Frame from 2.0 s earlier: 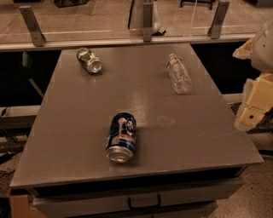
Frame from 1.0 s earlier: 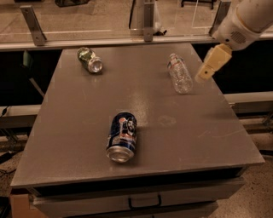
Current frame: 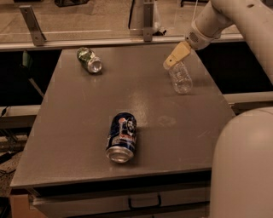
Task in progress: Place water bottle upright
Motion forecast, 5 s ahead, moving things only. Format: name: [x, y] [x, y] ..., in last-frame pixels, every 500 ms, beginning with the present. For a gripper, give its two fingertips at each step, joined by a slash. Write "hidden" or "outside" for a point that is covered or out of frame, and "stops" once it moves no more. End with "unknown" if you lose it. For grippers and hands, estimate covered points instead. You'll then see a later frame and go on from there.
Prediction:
clear plastic water bottle: [179, 74] [179, 74] [179, 74] [178, 74] [180, 67] [178, 60] [177, 54] [178, 57] [180, 60] [183, 62] [188, 60]
robot gripper with yellow fingers: [165, 67]/[190, 46] [161, 69]/[187, 53] [156, 71]/[184, 61] [162, 67]/[178, 59] [163, 58]/[177, 50] [161, 49]/[171, 40] [161, 43]/[168, 32] [165, 46]/[171, 31] [169, 50]/[175, 34] [176, 52]/[181, 36] [184, 50]/[190, 34]

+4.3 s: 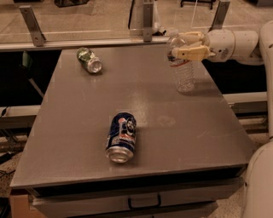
clear plastic water bottle: [181, 62] [186, 61] [192, 60] [197, 59] [201, 59] [201, 58] [204, 57] [202, 62] [198, 70] [198, 74] [199, 76]
robot gripper with yellow fingers: [173, 53]/[178, 36] [181, 51]/[187, 35] [189, 49]/[196, 34] [197, 48]/[204, 33] [202, 49]/[209, 33] [202, 49]/[210, 32] [204, 51]/[212, 31] [202, 57]/[211, 36] [198, 64]/[207, 44] [198, 69]/[206, 48] [200, 77]/[206, 50]

